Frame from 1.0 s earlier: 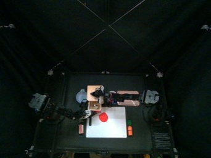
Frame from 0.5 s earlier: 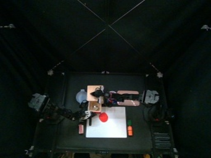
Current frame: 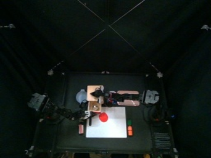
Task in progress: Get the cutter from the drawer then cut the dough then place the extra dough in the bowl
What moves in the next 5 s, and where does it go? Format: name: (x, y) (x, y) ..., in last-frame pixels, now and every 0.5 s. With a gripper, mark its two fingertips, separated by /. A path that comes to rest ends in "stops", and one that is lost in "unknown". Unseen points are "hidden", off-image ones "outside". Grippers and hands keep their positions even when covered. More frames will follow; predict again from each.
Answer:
left gripper: (96, 115)/(96, 114) (94, 116)/(93, 115) (88, 115)/(88, 114) (87, 106)/(86, 103) (85, 103)/(85, 100) (84, 101)/(84, 96) (84, 102)/(83, 97) (83, 103)/(83, 99) (83, 104)/(83, 100) (83, 104)/(83, 99) (83, 99)/(82, 95)
right gripper: (90, 94)/(90, 94) (90, 94)/(90, 94) (90, 94)/(90, 95) (90, 96)/(90, 98) (91, 99)/(91, 102) (92, 102)/(92, 106) (93, 103)/(93, 107) (94, 105)/(94, 108) (95, 106)/(95, 108) (95, 102)/(95, 104) (105, 109)/(105, 111)

